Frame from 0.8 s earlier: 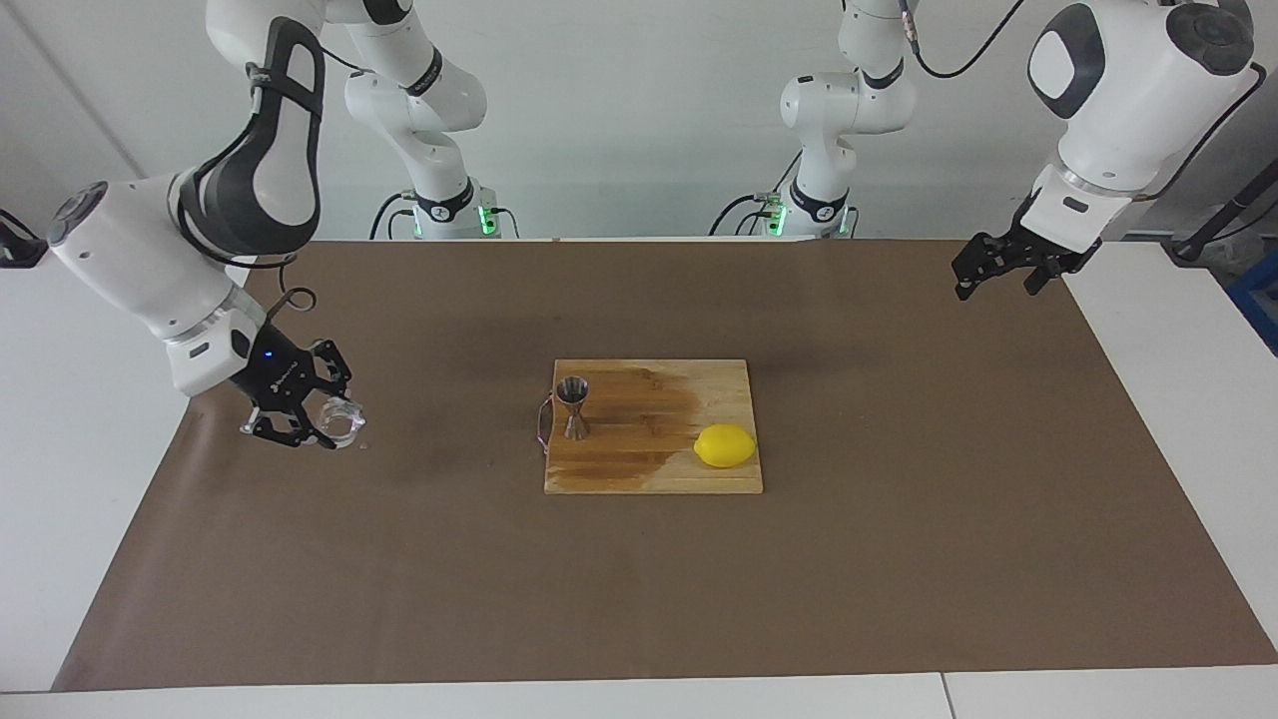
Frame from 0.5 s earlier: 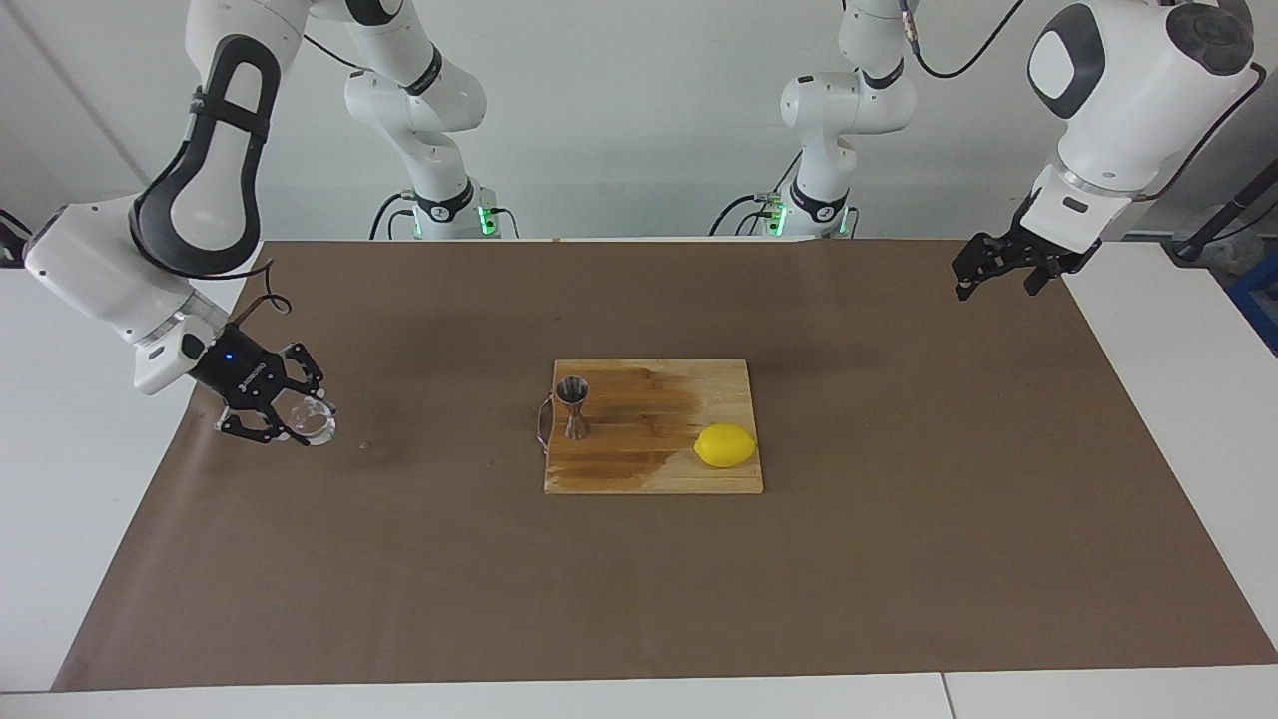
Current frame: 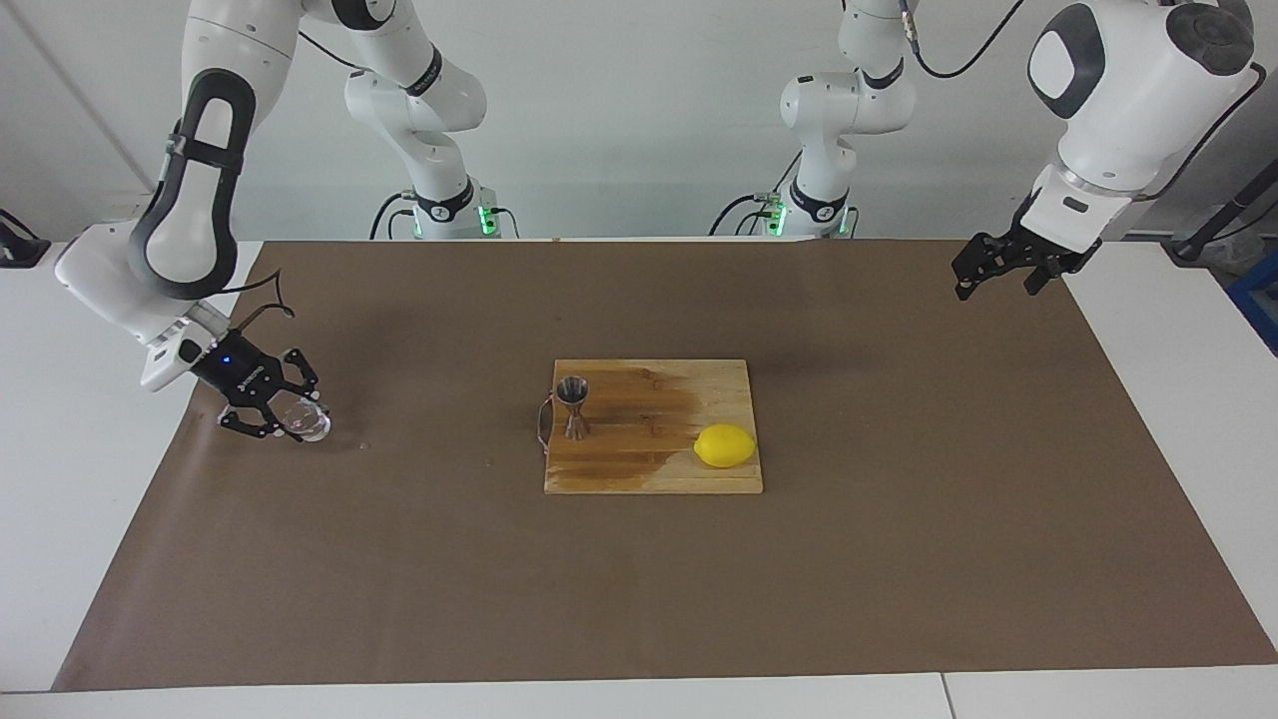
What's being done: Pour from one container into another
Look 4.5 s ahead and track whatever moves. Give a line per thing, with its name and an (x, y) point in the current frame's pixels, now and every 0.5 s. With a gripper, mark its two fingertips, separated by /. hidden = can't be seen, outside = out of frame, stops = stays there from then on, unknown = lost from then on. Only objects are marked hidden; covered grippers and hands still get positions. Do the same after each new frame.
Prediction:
robot's right gripper: (303, 439)/(325, 415) (303, 449)/(326, 427) (309, 450)/(331, 427) (321, 451)/(340, 427) (321, 468)/(363, 422) (315, 458)/(371, 413) (297, 440)/(365, 413) (283, 378)/(351, 368) (254, 302)/(326, 299) (241, 239)/(309, 245)

